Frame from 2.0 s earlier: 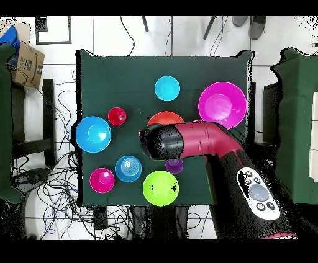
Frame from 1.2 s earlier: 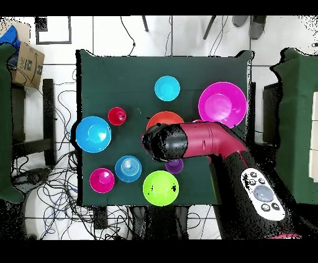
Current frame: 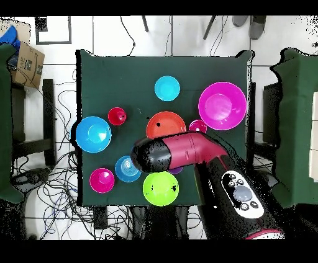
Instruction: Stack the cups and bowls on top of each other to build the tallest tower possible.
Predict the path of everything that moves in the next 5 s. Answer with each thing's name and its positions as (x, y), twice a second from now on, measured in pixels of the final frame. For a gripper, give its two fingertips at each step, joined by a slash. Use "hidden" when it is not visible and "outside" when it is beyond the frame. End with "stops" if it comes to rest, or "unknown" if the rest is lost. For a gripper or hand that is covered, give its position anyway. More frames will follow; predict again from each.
gripper: (145, 149)/(155, 146) (144, 149)/(154, 146) (142, 147)/(152, 144) (141, 144)/(151, 141) (151, 146)/(162, 143) (151, 157)/(162, 153) (148, 160)/(158, 155) (146, 163)/(155, 158) (143, 166)/(152, 159) (140, 171)/(147, 165) (135, 178)/(142, 171)

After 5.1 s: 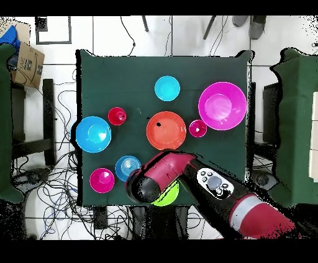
translucent blue bowl: (128, 169) (128, 169) (129, 171) (128, 175) stops
gripper: (135, 178)/(142, 171) (135, 178)/(142, 171) (142, 175)/(148, 169) (148, 172)/(155, 167) (149, 168)/(157, 163) (149, 164)/(158, 160) (149, 163)/(157, 158) (144, 165)/(152, 160) (137, 171)/(146, 166) (135, 172)/(143, 167) (130, 174)/(138, 169)

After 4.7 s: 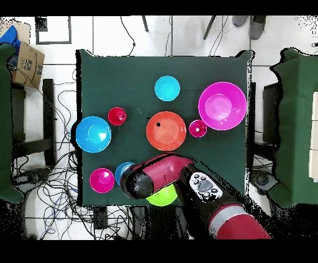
gripper: (133, 173)/(141, 168) (129, 175)/(137, 170) (126, 180)/(134, 175) (129, 184)/(137, 178) (131, 179)/(139, 174) (133, 174)/(141, 169) (133, 172)/(141, 167) (132, 173)/(140, 168) (133, 178)/(140, 173) (135, 182)/(142, 176) (135, 181)/(142, 176)

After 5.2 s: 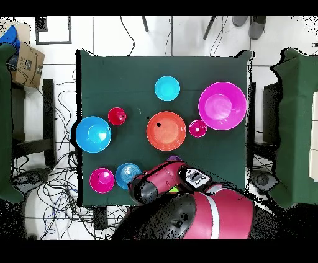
translucent blue bowl: (128, 176) (128, 176) (128, 179) (127, 181) (127, 181) (130, 173) (131, 169) (129, 167) (133, 158) (137, 145) (140, 135)
gripper: (135, 181)/(142, 176) (135, 181)/(142, 176) (136, 180)/(141, 177) (137, 177)/(137, 177) (138, 176)/(138, 176) (140, 169)/(140, 169) (143, 163)/(143, 163) (142, 162)/(142, 162) (146, 154)/(146, 154) (149, 142)/(149, 142) (153, 132)/(153, 132)

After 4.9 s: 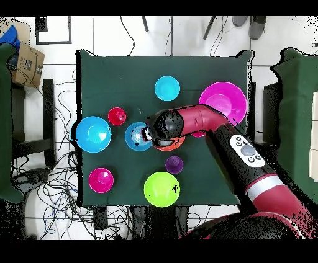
translucent blue bowl: (139, 137) (144, 128) (148, 120) (153, 114) (159, 103) (164, 98) (167, 100) (175, 106) (181, 105) (182, 101) (178, 98)
small cyan bowl: (167, 88) (167, 88) (167, 88) (167, 88) (170, 82) (173, 76) (174, 73) stops
orange bowl: (166, 131) (166, 131) (166, 131) (166, 131) (164, 131) (159, 128) (156, 131) stops
gripper: (152, 134)/(152, 134) (156, 126)/(156, 126) (159, 117)/(159, 117) (164, 110)/(164, 110) (170, 102)/(170, 102) (175, 95)/(175, 95) (177, 97)/(177, 97) (187, 105)/(187, 105) (195, 104)/(195, 104) (195, 98)/(195, 98) (189, 95)/(189, 95)

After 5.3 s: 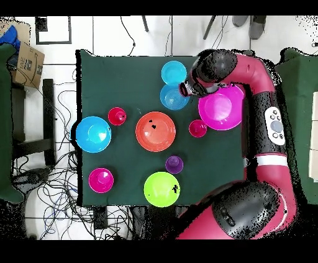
translucent blue bowl: (174, 96) (173, 92) (173, 87) (173, 80) (175, 76) (176, 74) (173, 75) (171, 75) (170, 74) (171, 73) (173, 72)
gripper: (186, 93)/(186, 93) (184, 90)/(184, 90) (182, 82)/(182, 82) (183, 74)/(183, 74) (186, 71)/(186, 71) (186, 69)/(186, 69) (180, 72)/(180, 72) (178, 71)/(178, 71) (177, 69)/(177, 69) (178, 69)/(178, 69) (180, 67)/(180, 67)

